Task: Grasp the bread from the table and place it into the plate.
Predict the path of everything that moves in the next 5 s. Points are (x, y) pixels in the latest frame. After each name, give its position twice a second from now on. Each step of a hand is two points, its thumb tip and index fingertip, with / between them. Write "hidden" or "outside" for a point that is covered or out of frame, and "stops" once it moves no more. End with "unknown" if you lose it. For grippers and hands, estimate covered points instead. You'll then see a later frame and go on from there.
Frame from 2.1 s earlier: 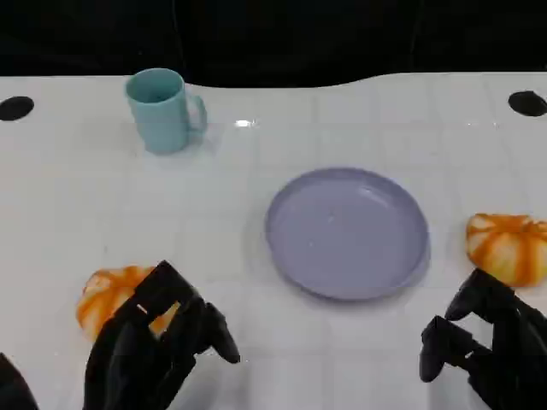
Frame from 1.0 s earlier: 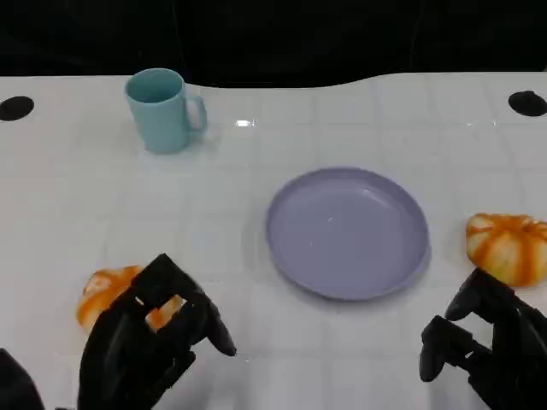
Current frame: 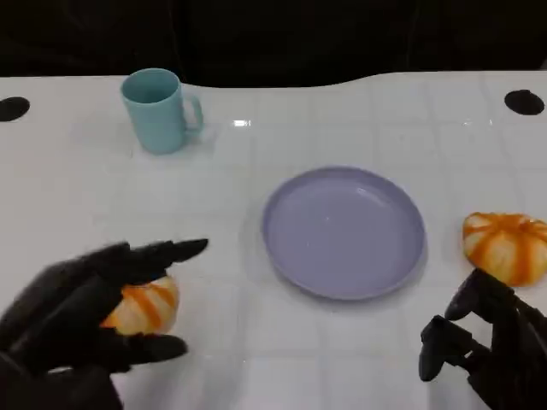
orange-striped bread: (128, 305) (128, 305) (128, 305) (130, 305) (133, 297) (136, 278) (139, 260) (171, 228) (208, 203) (244, 188) (277, 181)
left robot hand: (185, 347)/(207, 243) (148, 345)/(179, 239) (135, 348)/(165, 258) (137, 343)/(159, 272) (146, 327)/(160, 273) (158, 300)/(164, 265) (170, 273)/(168, 256) (204, 243)/(201, 232) (238, 217)/(236, 207) (270, 202)/(270, 193) (301, 196)/(302, 188)

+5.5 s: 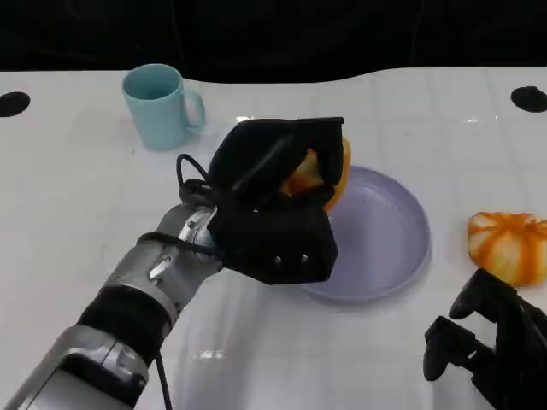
orange-striped bread: (309, 173) (316, 179) (364, 208) (358, 164) (343, 163) (329, 189) (328, 206) (337, 210) (339, 235) (340, 255) (338, 255)
left robot hand: (332, 190)/(333, 182) (339, 196)/(341, 185) (376, 231)/(403, 193) (364, 233)/(392, 155) (351, 226)/(379, 155) (348, 227)/(370, 176) (351, 234)/(365, 193) (352, 235)/(359, 216) (351, 228)/(371, 190) (347, 221)/(375, 171) (332, 214)/(348, 177)

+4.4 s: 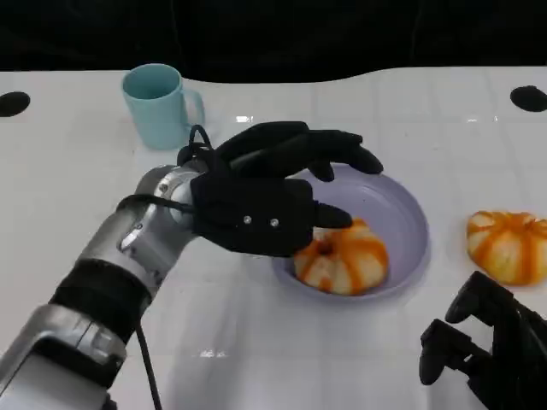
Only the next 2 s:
left robot hand: (350, 222)/(380, 170) (335, 215)/(353, 176) (290, 249)/(287, 201) (263, 302)/(243, 249) (256, 350)/(239, 309)

